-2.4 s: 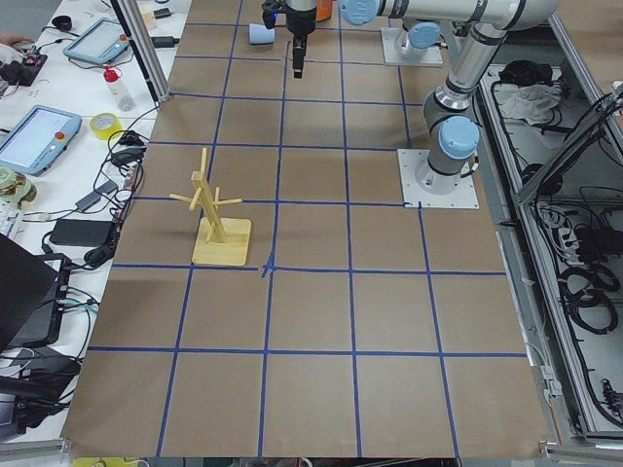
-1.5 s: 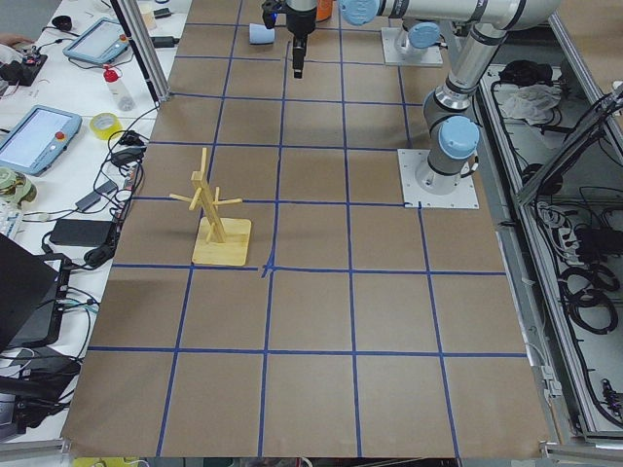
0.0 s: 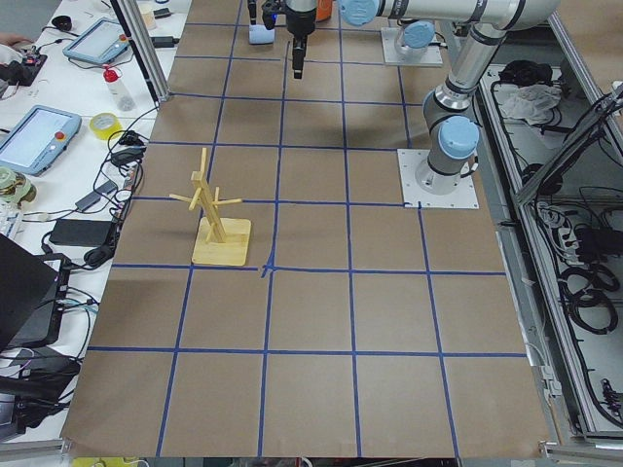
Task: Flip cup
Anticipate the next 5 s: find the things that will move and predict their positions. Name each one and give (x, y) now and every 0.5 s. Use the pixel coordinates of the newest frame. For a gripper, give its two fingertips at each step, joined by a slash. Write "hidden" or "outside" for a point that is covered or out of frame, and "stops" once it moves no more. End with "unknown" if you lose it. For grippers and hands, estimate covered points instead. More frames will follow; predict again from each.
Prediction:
light blue cup: (261, 34) (261, 34) (261, 34) (261, 34) (258, 32) (253, 28) (254, 46) (260, 64) (266, 82) (271, 95) (273, 99)
robot's right gripper: (252, 26)/(251, 14) (258, 38)/(256, 26) (255, 41)/(253, 29) (254, 42)/(252, 31) (252, 35)/(249, 24) (252, 37)/(242, 27) (259, 61)/(242, 53) (272, 80)/(252, 76) (275, 91)/(255, 89) (281, 102)/(262, 102) (283, 105)/(263, 104)

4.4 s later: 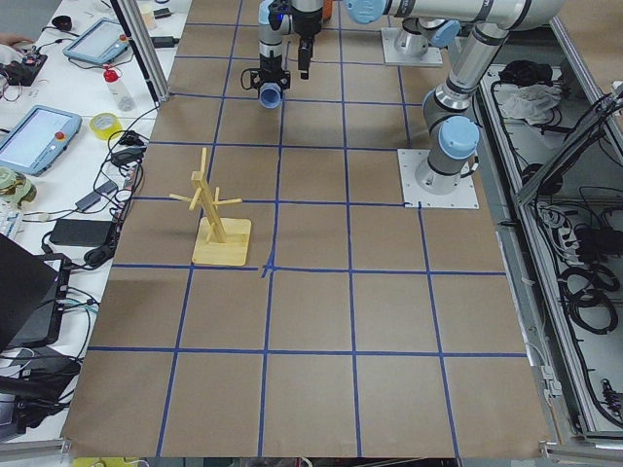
robot's left gripper: (305, 80)/(308, 60) (307, 80)/(310, 59) (307, 80)/(311, 59) (305, 80)/(309, 60) (305, 83)/(308, 62) (298, 87)/(299, 61) (282, 101)/(284, 75) (280, 105)/(282, 80) (275, 108)/(277, 83) (270, 113)/(271, 88) (272, 111)/(271, 87)
robot's right gripper: (280, 100)/(260, 99) (282, 104)/(263, 104) (285, 105)/(263, 104) (287, 91)/(263, 89) (289, 52)/(265, 48) (298, 10)/(277, 3) outside outside outside outside outside

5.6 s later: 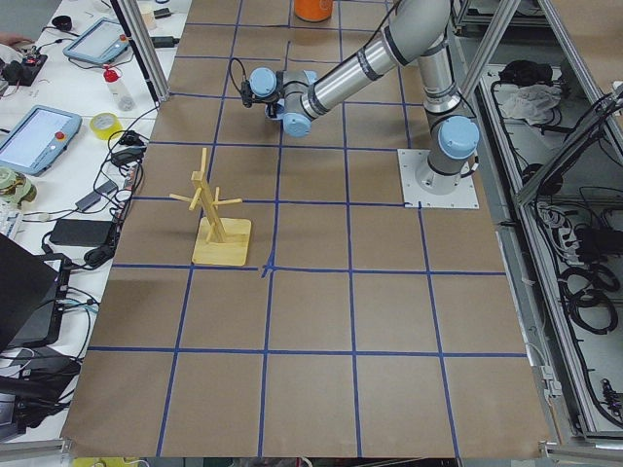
light blue cup: (275, 104) (275, 97) (275, 90) (261, 82) (255, 104) (250, 129) (246, 146) (242, 150) (238, 153) stops
robot's left gripper: (274, 112)/(272, 89) (275, 98)/(273, 83) (274, 84)/(273, 83) (259, 74)/(259, 73) (259, 98)/(259, 97) (258, 126)/(258, 126) (245, 138)/(246, 138) (238, 145)/(238, 144) (238, 150)/(241, 142) (245, 126)/(252, 108) (276, 87)/(283, 69)

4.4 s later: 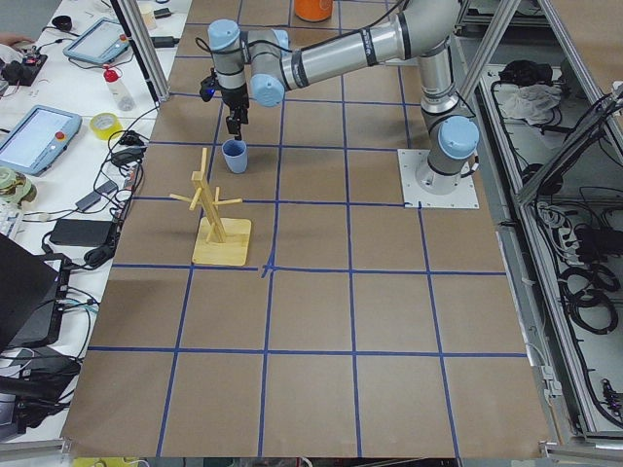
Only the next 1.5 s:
robot's left gripper: (240, 139)/(245, 125) (265, 94)/(272, 76) (294, 84)/(300, 64) (291, 82)/(297, 62)

